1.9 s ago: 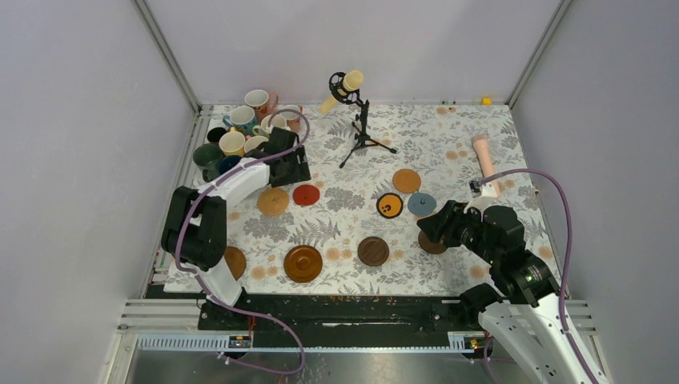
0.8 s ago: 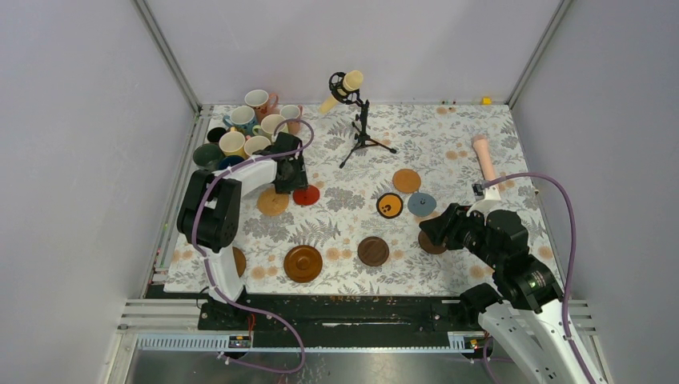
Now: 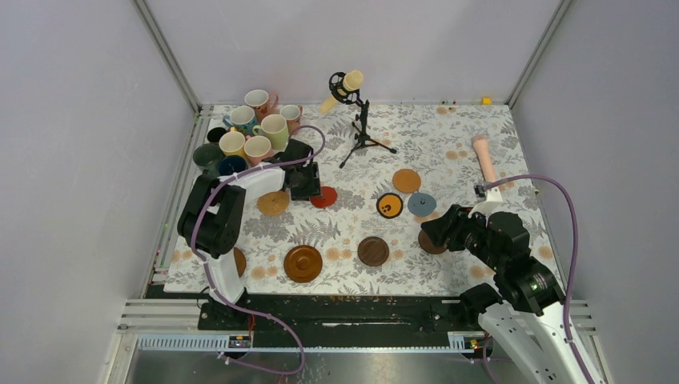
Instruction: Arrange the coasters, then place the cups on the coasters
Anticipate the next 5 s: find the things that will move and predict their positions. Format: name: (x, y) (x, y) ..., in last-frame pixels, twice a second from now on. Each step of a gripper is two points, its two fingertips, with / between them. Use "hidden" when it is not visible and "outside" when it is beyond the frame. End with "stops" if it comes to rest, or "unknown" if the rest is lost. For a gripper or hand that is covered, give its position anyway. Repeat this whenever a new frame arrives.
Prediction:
red coaster: (324, 196) (325, 196) (328, 197) (341, 199) (345, 200) (347, 201) (351, 204) (354, 207) stops
robot's left gripper: (310, 199)/(321, 196) (307, 194)/(322, 192) (313, 192)/(327, 191) (329, 196)/(342, 196) (329, 196)/(343, 196) (338, 190)/(351, 190) (343, 192)/(355, 192) (347, 195)/(360, 195) (333, 187)/(349, 186) (283, 185)/(299, 181) (278, 198)/(294, 193)

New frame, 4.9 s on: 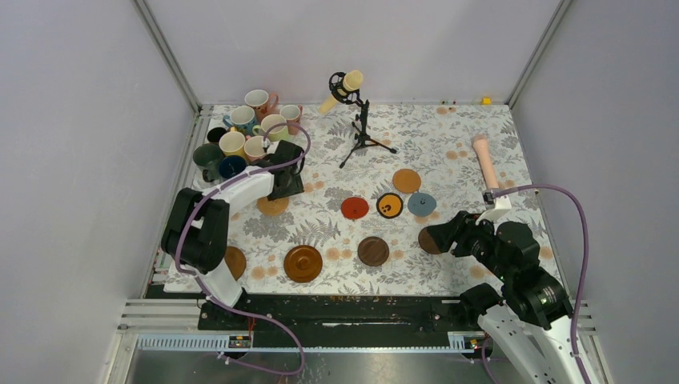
tan woven coaster: (273, 202) (273, 202) (294, 200) (315, 198) (325, 196) (333, 193) (338, 189) (338, 189) (338, 189) (340, 188) (348, 185)
robot's left gripper: (278, 196)/(294, 191) (279, 201)/(295, 197) (294, 198)/(310, 195) (322, 198)/(339, 196) (332, 197)/(348, 196) (342, 191)/(358, 189) (358, 187)/(373, 186) (353, 185)/(370, 185) (311, 182)/(324, 179) (323, 189)/(332, 186) (337, 188)/(346, 185)

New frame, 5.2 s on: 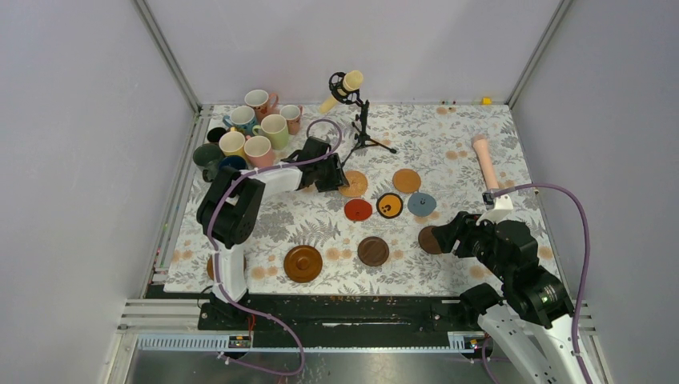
tan woven coaster: (352, 184) (353, 184) (362, 184) stops
robot's left gripper: (337, 187)/(348, 184) (338, 180)/(348, 177) (347, 181)/(357, 178) (351, 183)/(361, 181) (346, 178)/(357, 176) (323, 173)/(338, 174) (292, 188)/(311, 193) stops
robot's right gripper: (433, 228)/(450, 228) (433, 228)/(450, 228) (432, 228)/(450, 228) (432, 228)/(450, 228) (434, 225)/(454, 227) (435, 225)/(454, 234) (432, 235)/(447, 249) (429, 242)/(439, 256) (438, 240)/(445, 253) (428, 226)/(436, 236) (411, 238)/(419, 246)

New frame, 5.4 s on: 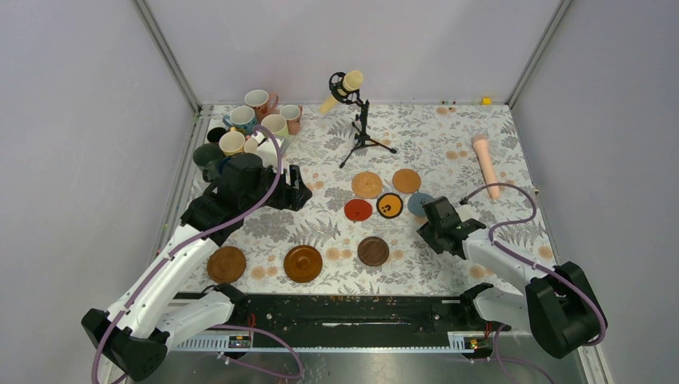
robot's left gripper: (291, 188)/(310, 192) (291, 188)/(311, 192) (291, 188)/(311, 192) (291, 188)/(311, 193) (291, 188)/(311, 193) (291, 188)/(311, 193) (291, 188)/(311, 192) (277, 182)/(299, 186) (259, 179)/(282, 180) stops
robot's right gripper: (422, 232)/(430, 241) (421, 222)/(433, 232) (437, 229)/(450, 244) (439, 233)/(450, 248) (440, 230)/(450, 244) (445, 226)/(454, 240) (446, 220)/(457, 232) (397, 224)/(411, 228) (351, 240)/(367, 237) (351, 249)/(368, 244) (361, 251)/(375, 247)

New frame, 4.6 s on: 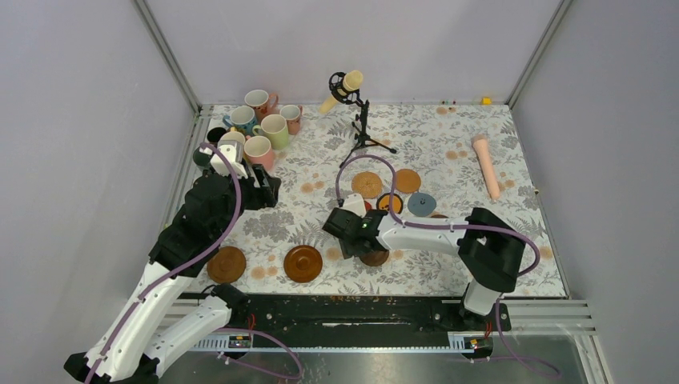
dark brown wooden coaster: (373, 251) (383, 250) (396, 246) (397, 244) (397, 244) (400, 239) (405, 236) (410, 233) (413, 232) (414, 233) hidden
robot's right gripper: (351, 250)/(368, 245) (366, 249)/(378, 245) (381, 238)/(391, 235) (381, 243)/(393, 239) (383, 247)/(395, 243) (384, 239)/(394, 236) (385, 234)/(395, 231) (389, 230)/(400, 228) (393, 228)/(404, 227) (392, 232)/(409, 231) (340, 248)/(359, 244)

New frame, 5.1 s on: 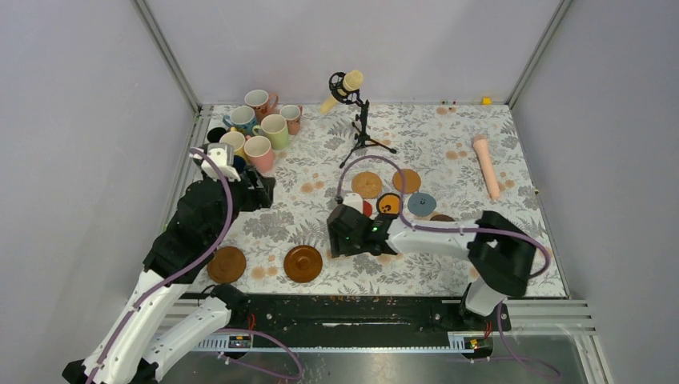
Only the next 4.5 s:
large reddish-brown wooden coaster: (302, 263) (302, 263) (304, 264) (318, 261) (342, 252) (361, 243) (371, 238) (374, 237) (380, 237) (381, 238)
robot's right gripper: (333, 249)/(351, 246) (307, 253)/(323, 249) (307, 260)/(323, 254) (326, 255)/(340, 251) (352, 248)/(366, 245) (373, 238)/(387, 237) (379, 233)/(393, 233) (382, 232)/(397, 232) (390, 235)/(406, 233) (383, 225)/(402, 225)

